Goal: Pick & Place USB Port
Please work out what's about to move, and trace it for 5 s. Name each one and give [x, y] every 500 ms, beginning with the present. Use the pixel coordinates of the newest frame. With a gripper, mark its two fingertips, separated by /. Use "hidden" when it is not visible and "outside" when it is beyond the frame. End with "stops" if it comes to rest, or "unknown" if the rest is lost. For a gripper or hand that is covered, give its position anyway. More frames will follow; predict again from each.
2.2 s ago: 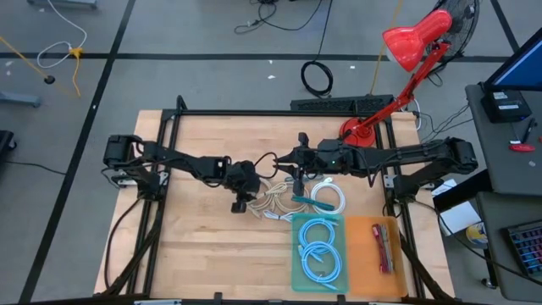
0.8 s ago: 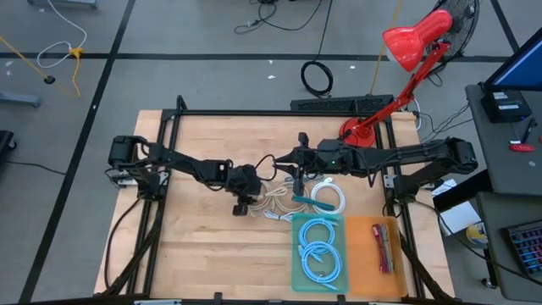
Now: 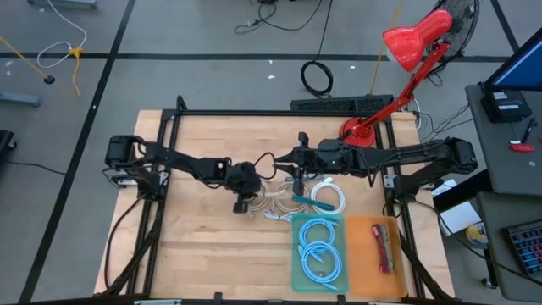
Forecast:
small white bundled cable: [268, 193] [252, 174] [251, 152] [246, 150] [243, 158] [243, 161] stops
robot's left gripper: [257, 195]/[257, 195] [253, 171]/[253, 171] [248, 149]/[248, 150] [241, 155]/[241, 155] [237, 163]/[237, 163] [238, 165]/[238, 166] [239, 165]/[240, 169] [242, 164]/[243, 168] [242, 178]/[242, 183] [240, 175]/[244, 186] [242, 178]/[245, 189]

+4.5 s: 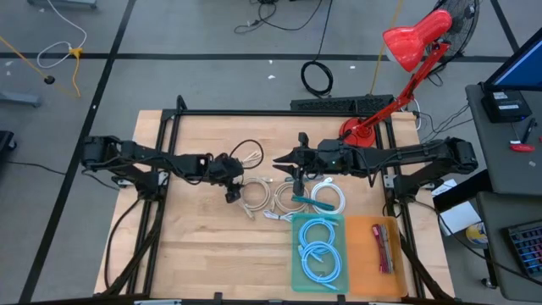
beige coiled cable: [253, 195] [251, 193] [248, 195] [243, 191] [241, 188] [240, 185] [240, 188] [240, 196] [240, 197] [240, 194] [236, 180]
robot's left gripper: [240, 175]/[244, 186] [242, 178]/[245, 189] [244, 182]/[245, 185] [241, 178]/[242, 180] [239, 167]/[240, 169] [242, 168]/[243, 170] [240, 170]/[240, 172] [242, 183]/[242, 185] [243, 179]/[243, 181] [243, 178]/[244, 181] [218, 161]/[221, 166]
robot's right gripper: [273, 164]/[273, 161] [273, 165]/[273, 161] [273, 165]/[273, 161] [273, 165]/[274, 162] [273, 166]/[274, 162] [269, 178]/[269, 175] [258, 174]/[259, 168] [246, 190]/[247, 184] [245, 195]/[245, 188] [245, 193]/[245, 192] [242, 186]/[242, 184]

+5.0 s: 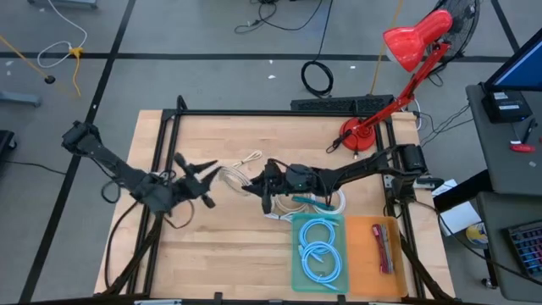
beige coiled cable: [236, 180] [242, 175] [247, 169] [252, 160] [251, 157] [249, 157] [249, 158] [252, 162] [245, 164] [236, 147] [236, 141]
robot's left gripper: [218, 161]/[221, 166] [207, 161]/[209, 167] [203, 162]/[202, 167] [229, 152]/[230, 157] [244, 149]/[245, 160] [243, 143]/[244, 153] [256, 143]/[259, 153] [259, 153]/[260, 154] [242, 158]/[243, 159] [226, 137]/[227, 137] [227, 132]/[228, 133]
robot's right gripper: [242, 186]/[242, 184] [247, 186]/[248, 183] [259, 199]/[260, 196] [256, 177]/[257, 175] [256, 173]/[257, 171] [253, 173]/[254, 171] [252, 172]/[254, 170] [249, 178]/[252, 173] [255, 170]/[265, 160] [255, 162]/[266, 154] [253, 141]/[264, 134]

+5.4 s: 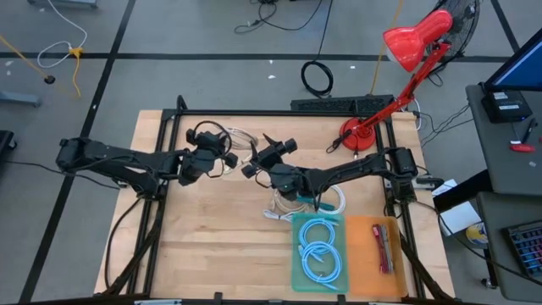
beige coiled cable: [237, 139] [237, 139] [238, 144] [237, 153] [239, 166] [242, 180] [269, 210] [295, 240] [316, 264] stops
robot's left gripper: [227, 132]/[227, 132] [225, 129]/[226, 129] [228, 136]/[229, 136] [230, 143]/[231, 143] [231, 148]/[233, 149] [221, 170]/[222, 174] [207, 166]/[208, 169] stops
robot's right gripper: [252, 141]/[263, 134] [249, 154]/[260, 146] [250, 151]/[260, 143] [244, 162]/[251, 155] [246, 168]/[248, 166] [257, 193]/[258, 191] [311, 240]/[312, 239] [323, 257]/[324, 256] [325, 262]/[327, 261] [329, 265]/[334, 263] [335, 259]/[341, 257]

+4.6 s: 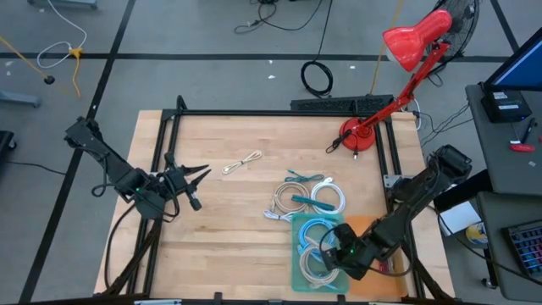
robot's left gripper: [209, 166]/[212, 169] [209, 165]/[211, 169] [209, 165]/[211, 169] [209, 164]/[211, 168] [213, 164]/[215, 168] [215, 161]/[217, 165] [210, 140]/[213, 143] [214, 136]/[217, 139] [218, 146]/[221, 148] [222, 146]/[224, 148] [223, 148]/[225, 150]
robot's right gripper: [329, 263]/[335, 261] [334, 258]/[341, 256] [333, 255]/[339, 252] [311, 197]/[315, 192] [310, 138]/[314, 134] [283, 109]/[286, 105] [293, 116]/[296, 113] [296, 151]/[298, 145] [308, 170]/[310, 163] [308, 194]/[309, 187] [310, 204]/[312, 197]

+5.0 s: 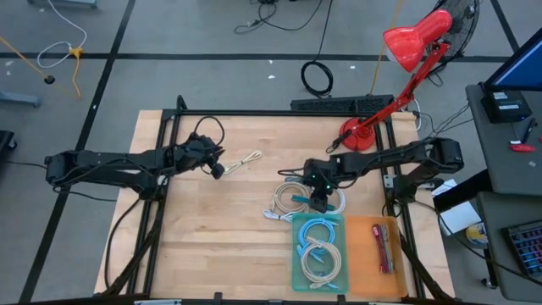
teal pen: [313, 203] [313, 203] [313, 202] [314, 198] [309, 159] [339, 151] [359, 175] [367, 212] hidden hidden hidden
robot's right gripper: [310, 204]/[312, 197] [310, 207]/[312, 200] [313, 203]/[314, 199] [312, 200]/[312, 198] [295, 166]/[296, 165] [340, 145]/[341, 145] [361, 173]/[362, 173] [367, 213]/[368, 213] [371, 248]/[372, 248] [381, 250]/[382, 250] [378, 252]/[379, 252]

